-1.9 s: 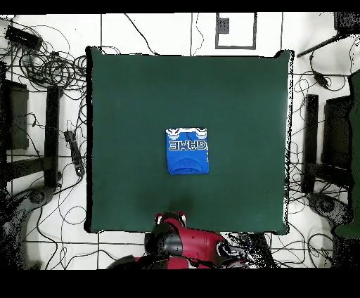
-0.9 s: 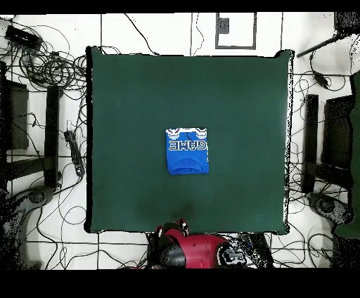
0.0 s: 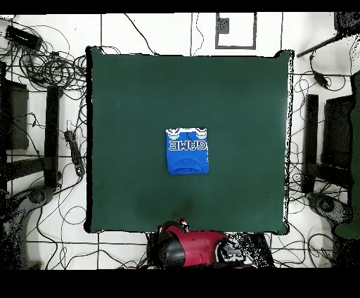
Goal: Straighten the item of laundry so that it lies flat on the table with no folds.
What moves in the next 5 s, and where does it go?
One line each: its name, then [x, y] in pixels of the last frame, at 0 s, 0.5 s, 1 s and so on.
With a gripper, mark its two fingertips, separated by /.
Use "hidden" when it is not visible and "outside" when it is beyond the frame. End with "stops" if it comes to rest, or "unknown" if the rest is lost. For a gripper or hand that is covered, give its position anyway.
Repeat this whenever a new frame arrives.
gripper: [170, 223]/[180, 220] [170, 215]/[180, 212] [173, 207]/[183, 204] [177, 194]/[187, 191] [178, 182]/[188, 178] [178, 180]/[187, 176] [178, 180]/[187, 177] [177, 180]/[187, 176] [174, 176]/[184, 173] [169, 170]/[179, 167] [169, 160]/[179, 156]

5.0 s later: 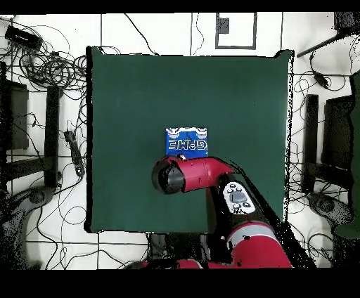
blue printed T-shirt: [187, 151] [187, 151] [187, 151] [187, 151] [188, 151] [188, 151] [188, 151] [190, 153] [194, 158] [196, 165] [198, 173]
gripper: [169, 160]/[179, 156] [171, 149]/[181, 146] [174, 148]/[184, 145] [177, 149]/[187, 146] [179, 150]/[189, 147] [185, 151]/[185, 151] [185, 153]/[185, 153] [187, 160]/[187, 160] [194, 169]/[194, 169] [196, 178]/[196, 178] [198, 181]/[198, 181]

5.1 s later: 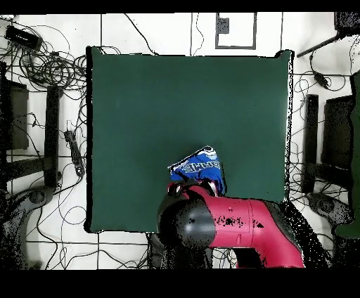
blue printed T-shirt: [199, 174] [203, 180] [203, 188] [190, 193] [174, 179] [153, 165] [134, 157] [124, 154] [135, 145] [159, 131] [183, 113]
gripper: [198, 181]/[198, 181] [199, 184]/[199, 184] [197, 197]/[197, 197] [182, 206]/[182, 206] [166, 195]/[166, 195] [146, 179]/[146, 179] [124, 169]/[124, 169] [112, 163]/[112, 163] [129, 152]/[129, 152] [154, 131]/[154, 131] [174, 117]/[174, 117]

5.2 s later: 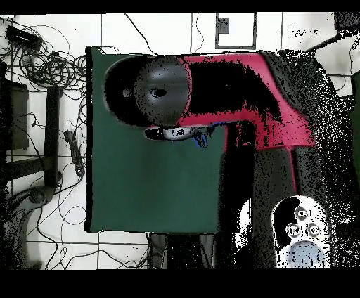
blue printed T-shirt: [193, 105] [216, 103] [233, 107] [242, 109] [244, 103] [247, 99] [246, 102] [239, 102] [244, 100] [248, 99] [248, 99]
gripper: [181, 112]/[181, 112] [220, 101]/[220, 101] [262, 107]/[262, 107] [277, 110]/[277, 110] [284, 99]/[284, 99] [287, 97]/[287, 97] [282, 102]/[282, 102] [277, 100]/[277, 100] [286, 97]/[286, 97] [288, 96]/[288, 96] [285, 97]/[285, 97]

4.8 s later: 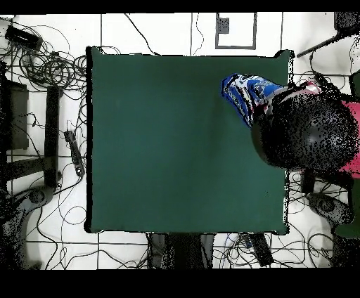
blue printed T-shirt: [250, 98] [245, 100] [233, 102] [224, 108] [222, 116] [218, 123] [206, 132] [200, 140] [197, 147] [193, 156] [192, 159]
gripper: [288, 97]/[288, 97] [277, 97]/[277, 97] [258, 107]/[258, 107] [242, 128]/[242, 128] [223, 148]/[223, 148] [210, 162]/[210, 162] [196, 170]/[196, 170] [182, 182]/[182, 182] [179, 191]/[179, 191] [172, 208]/[174, 208] [164, 224]/[175, 223]

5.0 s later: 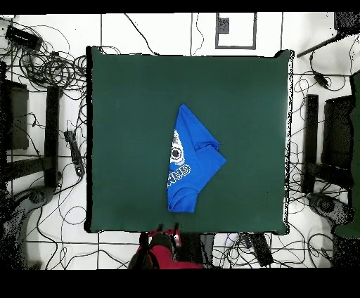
gripper: [164, 225]/[175, 224] [166, 233]/[178, 233] [178, 221]/[191, 222] [189, 198]/[201, 199] [199, 184]/[211, 185] [201, 180]/[213, 182] [197, 179]/[208, 179] [197, 173]/[209, 174] [201, 164]/[212, 164] [206, 157]/[217, 157] [214, 160]/[225, 160]

